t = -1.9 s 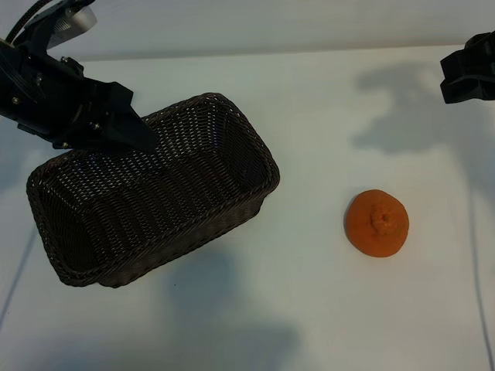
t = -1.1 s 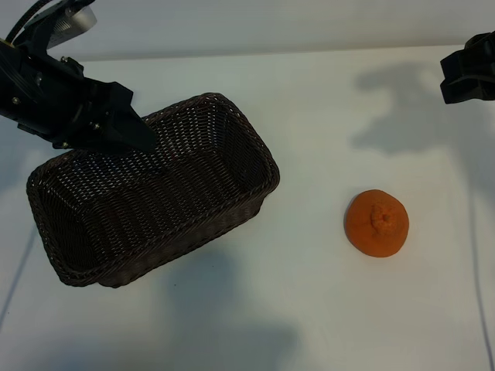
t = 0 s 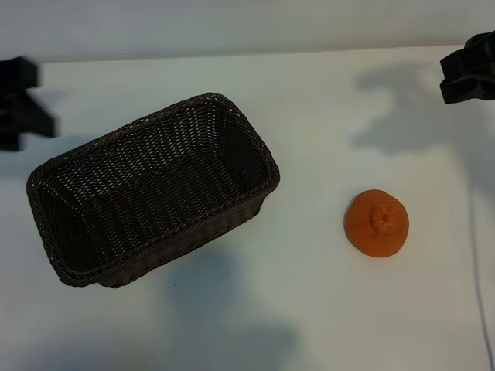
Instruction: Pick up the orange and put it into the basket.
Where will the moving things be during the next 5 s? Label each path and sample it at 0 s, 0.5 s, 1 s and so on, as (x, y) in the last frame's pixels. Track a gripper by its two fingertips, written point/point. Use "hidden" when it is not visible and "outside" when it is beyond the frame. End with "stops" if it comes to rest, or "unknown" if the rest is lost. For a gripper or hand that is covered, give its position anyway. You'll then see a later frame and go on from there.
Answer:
dark brown wicker basket: (153, 190) (153, 190) (153, 190) (153, 190) (153, 190) (154, 190) (157, 190) (163, 192) (165, 184) (155, 159) (152, 162)
robot's left gripper: (11, 142)/(46, 129) outside outside outside/(22, 188) (1, 206)/(34, 190) (28, 207)/(58, 192) (48, 217)/(76, 201) (63, 222)/(73, 216) (63, 214)/(73, 208) (41, 172)/(52, 166) (40, 160)/(51, 158)

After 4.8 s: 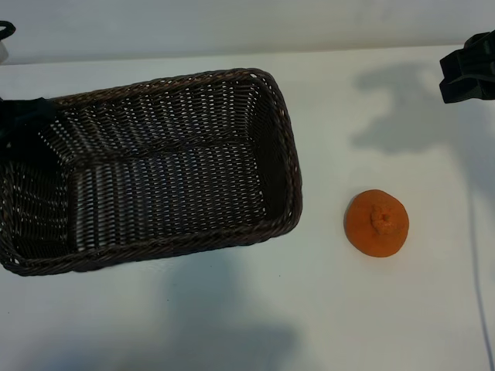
dark brown wicker basket: (151, 170) (154, 146) (162, 152) (195, 165) (220, 176) (220, 176) stops
robot's left gripper: (40, 169)/(51, 165) (47, 139)/(58, 136) (65, 150)/(75, 147) (119, 156)/(129, 154) (135, 168)/(144, 166) (136, 164)/(145, 163) (133, 156)/(151, 153) (131, 157)/(156, 151) (130, 165)/(155, 159) (122, 169)/(149, 162) (99, 143)/(127, 138)

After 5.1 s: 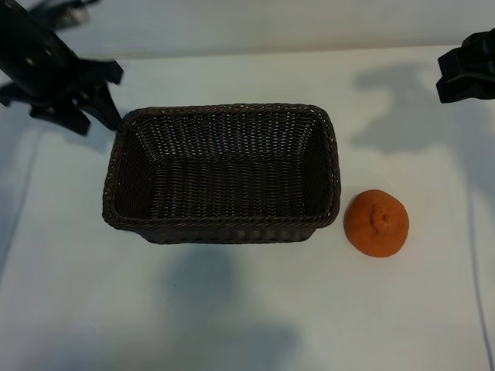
robot's left gripper: (87, 127)/(117, 123) (68, 82)/(101, 75) (71, 134)/(103, 128) (72, 143)/(104, 138) stops
robot's right gripper: (443, 93)/(473, 88) (443, 93)/(473, 88) (443, 93)/(473, 88) (443, 93)/(473, 88) (441, 81)/(471, 76) (439, 87)/(469, 81) (427, 136)/(453, 129) (423, 172)/(448, 166) (403, 189)/(427, 184) (370, 215)/(392, 207) (366, 231)/(388, 224)

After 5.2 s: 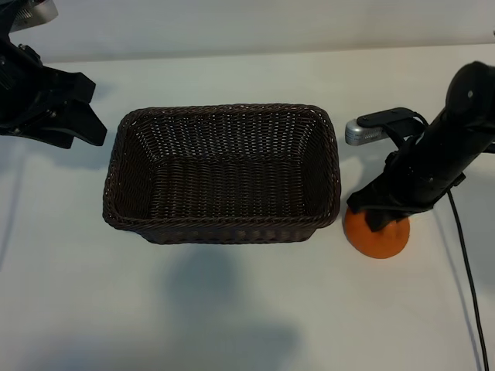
orange: (377, 225) (377, 222) (423, 177) (412, 151) (401, 126) (343, 132) (268, 124) (233, 127) (236, 151) (240, 178) (239, 190)
robot's right gripper: (369, 228)/(381, 225) (373, 226)/(378, 224) (424, 170)/(429, 168) (438, 153)/(444, 150) (412, 116)/(418, 113) (373, 109)/(378, 106) (269, 118)/(274, 114) (229, 119)/(234, 114) (232, 146)/(236, 141) (238, 179)/(241, 174) (223, 188)/(244, 166)

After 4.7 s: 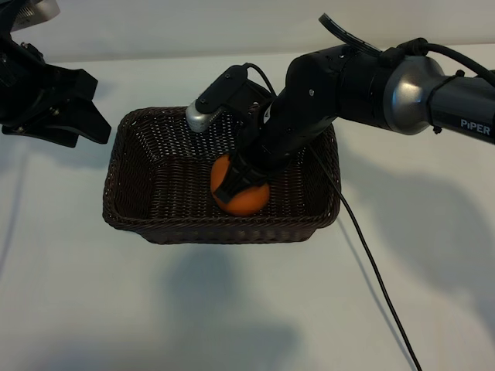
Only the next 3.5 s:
robot's right gripper: (232, 182)/(240, 173) (219, 167)/(242, 142) (235, 135)/(258, 109) (339, 155)/(367, 134) (461, 104)/outside (483, 91)/outside stops

